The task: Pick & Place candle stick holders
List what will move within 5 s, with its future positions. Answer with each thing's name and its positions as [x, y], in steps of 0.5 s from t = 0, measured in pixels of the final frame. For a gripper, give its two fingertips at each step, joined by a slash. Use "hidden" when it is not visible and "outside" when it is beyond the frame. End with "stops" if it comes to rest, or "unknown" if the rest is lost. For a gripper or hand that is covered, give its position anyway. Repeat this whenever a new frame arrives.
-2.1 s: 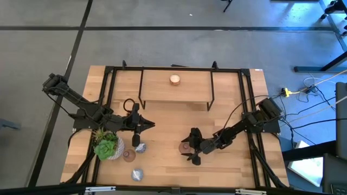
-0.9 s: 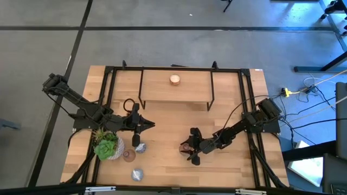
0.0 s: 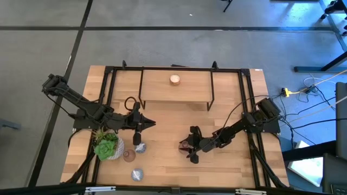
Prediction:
pink glass candlestick holder: [184, 147] [183, 142] [181, 136] [182, 127] [187, 111] [193, 92] [199, 77] [196, 75] stops
robot's right gripper: [179, 148]/[180, 143] [175, 145]/[176, 139] [173, 139]/[173, 134] [173, 130]/[175, 125] [179, 110]/[181, 105] [186, 87]/[189, 83] [192, 72]/[195, 69] [189, 73]/[192, 70] [191, 71]/[194, 68] stops

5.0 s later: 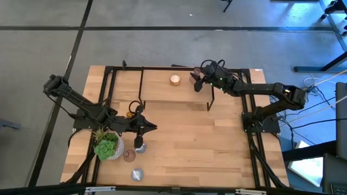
robot's right gripper: [190, 73]/[195, 68] [189, 75]/[195, 69] [188, 78]/[195, 71] [188, 79]/[194, 72] [191, 76]/[199, 69] [193, 75]/[201, 68] [192, 77]/[200, 70] [192, 79]/[201, 72] [192, 81]/[200, 74] [192, 84]/[201, 77] [187, 114]/[192, 105]

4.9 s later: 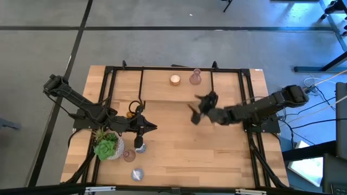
blue and white candlestick holder: [140, 147] [140, 147] [140, 147] [140, 147] [140, 147] [140, 147] [141, 146] [143, 144] [145, 142] [148, 142] [150, 142]
robot's left gripper: [157, 127]/[157, 128] [157, 127]/[157, 128] [155, 134]/[155, 135] [153, 139]/[152, 141] [145, 133]/[145, 134] [137, 149]/[137, 150] [138, 152]/[138, 153] [143, 148]/[143, 149] [135, 140]/[136, 141] [144, 140]/[145, 141] [141, 140]/[142, 141]
robot's right gripper: [188, 105]/[194, 96] [191, 145]/[191, 131] [190, 152]/[188, 136] [182, 149]/[183, 135] [180, 149]/[180, 136] [180, 149]/[180, 136] [180, 150]/[180, 137] stops

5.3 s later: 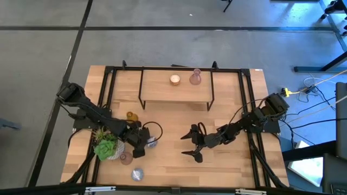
blue and white candlestick holder: [151, 142] [154, 142] [158, 141] [163, 139] [168, 138] [171, 137] [171, 137] [171, 137] [171, 137] [171, 137] [165, 134]
robot's left gripper: [145, 141]/[145, 142] [145, 142]/[146, 143] [152, 144]/[152, 145] [164, 139]/[164, 140] [166, 147]/[166, 148] [169, 151]/[168, 152] [165, 158]/[165, 159] [165, 158]/[165, 159] [165, 158]/[165, 159] [165, 158]/[165, 159] [161, 151]/[161, 153]
robot's right gripper: [181, 152]/[181, 139] [181, 152]/[181, 139] [181, 152]/[181, 139] [182, 152]/[182, 139] [181, 144]/[184, 131] [177, 140]/[180, 128] [173, 143]/[175, 131] [169, 143]/[171, 131] [167, 143]/[168, 131] [167, 142]/[168, 133] [164, 145]/[165, 136]

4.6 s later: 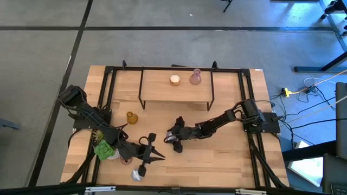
blue and white candlestick holder: [171, 137] [163, 134] [156, 130] [151, 105] [151, 93] stops
robot's left gripper: [165, 158]/[165, 159] [159, 146]/[159, 148] [149, 145]/[150, 146] [142, 148]/[142, 150] stops
robot's right gripper: [167, 143]/[168, 134] [162, 146]/[163, 136] [151, 133]/[153, 122] [147, 110]/[149, 100] [145, 97]/[148, 87] [147, 94]/[150, 85] [147, 95]/[151, 86] [147, 95]/[151, 85] [145, 94]/[149, 83] [143, 85]/[149, 74] [144, 85]/[149, 73]

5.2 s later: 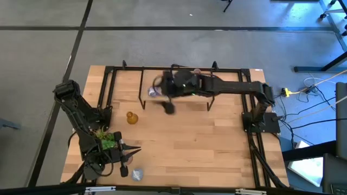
robot's left gripper: [141, 148]/[141, 149] [140, 148]/[140, 150] [137, 131]/[138, 132] [148, 132]/[148, 133] [146, 145]/[146, 146] [144, 159]/[144, 160] [137, 162]/[137, 162] [122, 166]/[122, 166] [121, 166]/[121, 166] [121, 160]/[121, 160] [127, 154]/[127, 154]
robot's right gripper: [152, 103]/[152, 89] [181, 125]/[180, 111] [192, 133]/[190, 119] [193, 135]/[191, 121] [194, 137]/[192, 124] stops

